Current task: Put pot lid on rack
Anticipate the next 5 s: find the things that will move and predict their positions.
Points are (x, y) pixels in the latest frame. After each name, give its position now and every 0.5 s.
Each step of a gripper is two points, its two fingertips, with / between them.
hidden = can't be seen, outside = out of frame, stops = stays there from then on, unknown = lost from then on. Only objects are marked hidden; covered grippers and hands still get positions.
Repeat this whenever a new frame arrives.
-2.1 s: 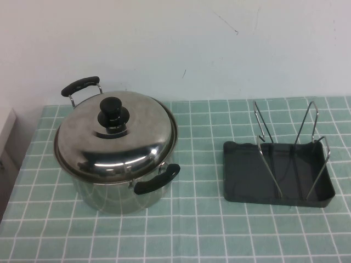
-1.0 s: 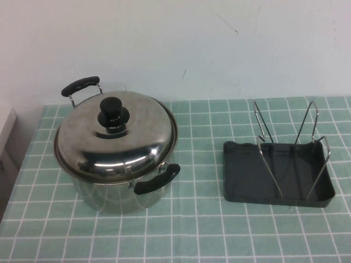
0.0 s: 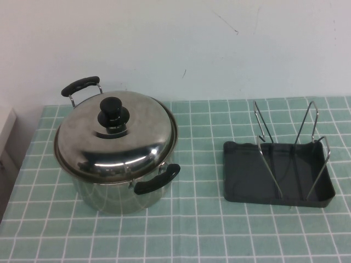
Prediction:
steel pot lid with black knob: (115, 135) (115, 135) (115, 135) (115, 135) (115, 135) (115, 135) (127, 121) (198, 80) (257, 71) (301, 80) (334, 101)
robot's left gripper: outside outside outside (73, 101)/(76, 101) (129, 95)/(156, 106) (136, 107)/(160, 115) (149, 100)/(163, 105) (220, 22)/(231, 30) (331, 11)/outside outside outside

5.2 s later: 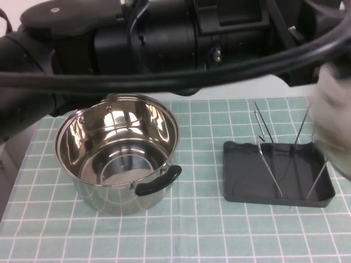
steel pot lid with black knob: (347, 110) (320, 93) (294, 77) (281, 96) (278, 112) (282, 121) (287, 127) stops
robot's left gripper: outside (311, 14)/(325, 20) (235, 82)/(235, 82) (230, 99)/(230, 99) (228, 104)/(228, 104) (228, 106)/(228, 106) (207, 66)/(207, 66) (59, 38)/(59, 38) outside outside outside
robot's right gripper: outside outside (289, 33)/(290, 34) (267, 64)/(268, 65) (261, 80)/(262, 81) (253, 83)/(271, 84) (290, 39)/(312, 32) (308, 54)/(309, 52) outside outside outside

